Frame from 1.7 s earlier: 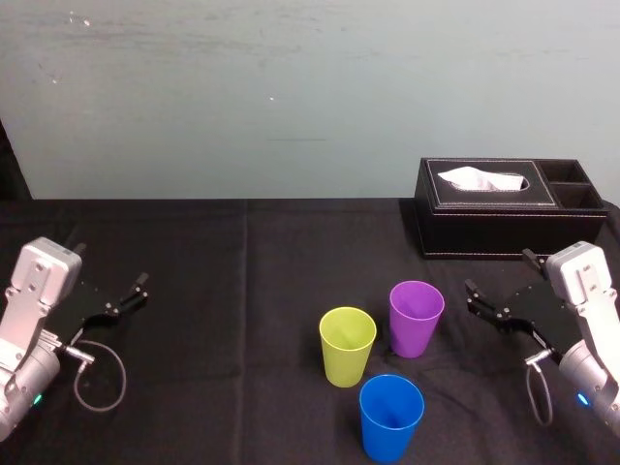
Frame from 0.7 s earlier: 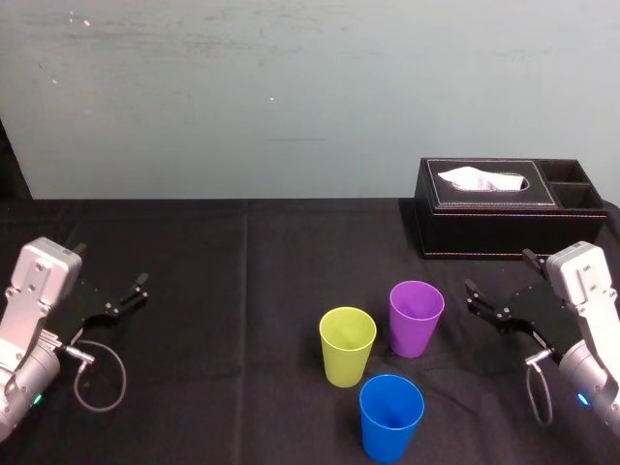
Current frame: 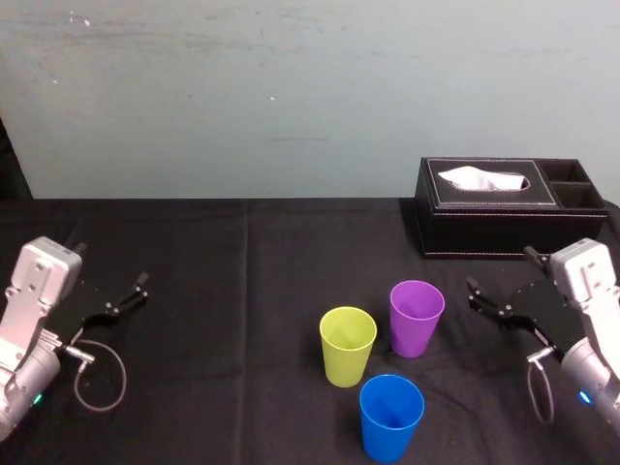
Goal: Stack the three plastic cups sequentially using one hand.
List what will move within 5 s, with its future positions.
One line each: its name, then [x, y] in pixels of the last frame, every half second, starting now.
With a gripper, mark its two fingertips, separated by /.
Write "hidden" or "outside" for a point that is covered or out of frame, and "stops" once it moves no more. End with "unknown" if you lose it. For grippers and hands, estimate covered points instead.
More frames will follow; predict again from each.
blue plastic cup: [390, 417] [390, 417] [390, 417] [390, 417] [390, 417] [390, 417] [390, 417] [390, 417] [389, 417] [389, 415] [392, 391]
robot's right gripper: [471, 277]/[525, 251] [492, 302]/[547, 276] [495, 397]/[542, 358] [449, 459]/[481, 402] [417, 462]/[449, 405] [399, 456]/[432, 404] [378, 452]/[412, 400] [362, 444]/[397, 393] [362, 444]/[396, 394] [366, 435]/[391, 399] [370, 407]/[396, 374]

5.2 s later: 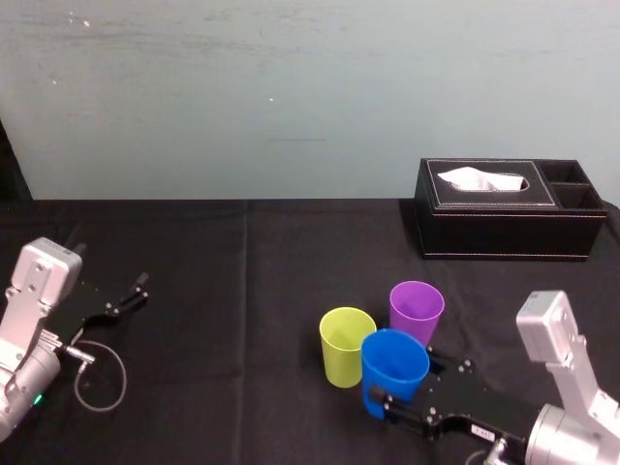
blue plastic cup: [393, 372] [399, 314] [387, 288] [366, 291] [349, 294] [349, 298] [350, 302] [348, 326] [347, 338] stops
robot's right gripper: [369, 388]/[396, 357] [374, 326]/[402, 297] [362, 299]/[391, 271] [335, 300]/[363, 273] [326, 304]/[354, 277] [325, 306]/[353, 280] [328, 312]/[356, 287] [327, 314]/[357, 287] [323, 319]/[362, 282] [341, 287]/[384, 253] [400, 296]/[447, 264]

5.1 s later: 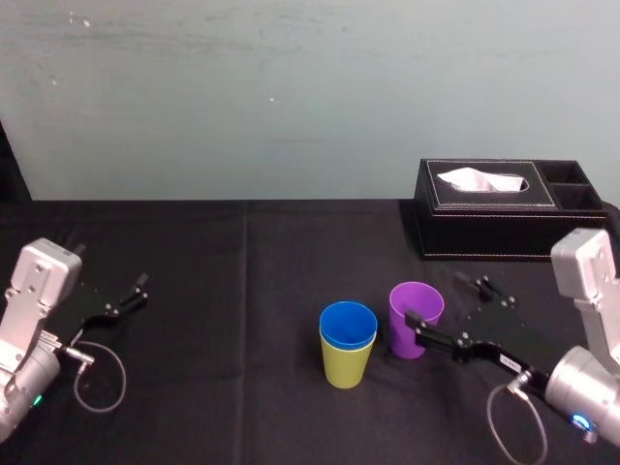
robot's right gripper: [408, 313]/[454, 281] [424, 346]/[470, 315] [418, 352]/[463, 326] [409, 345]/[453, 321] [399, 333]/[443, 311] [394, 330]/[438, 308] [390, 327]/[434, 306] [384, 323]/[428, 301] [385, 323]/[429, 302] [391, 320]/[423, 304] [392, 318]/[424, 302]

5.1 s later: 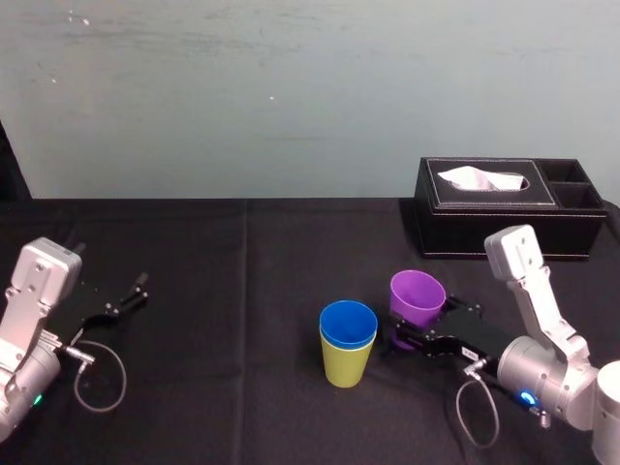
purple plastic cup: [416, 308] [415, 272] [397, 250] [373, 272] [363, 292] [360, 296] [359, 299] [357, 301] [351, 323] [348, 331] [348, 331]
robot's right gripper: [393, 314]/[425, 297] [391, 283]/[423, 264] [373, 260]/[405, 238] [349, 284]/[380, 258] [340, 304]/[370, 277] [337, 309]/[367, 282] [336, 314]/[365, 287] [335, 314]/[365, 288] [330, 320]/[372, 282] [339, 299]/[382, 263] [400, 259]/[453, 238]

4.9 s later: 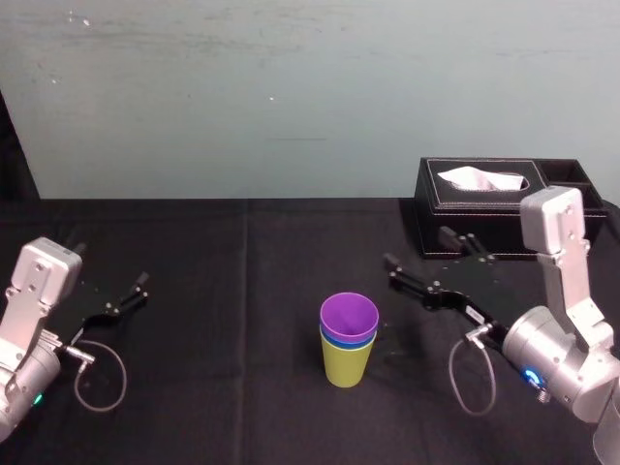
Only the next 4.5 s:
robot's right gripper: [387, 256]/[439, 233] [425, 288]/[480, 273] stops

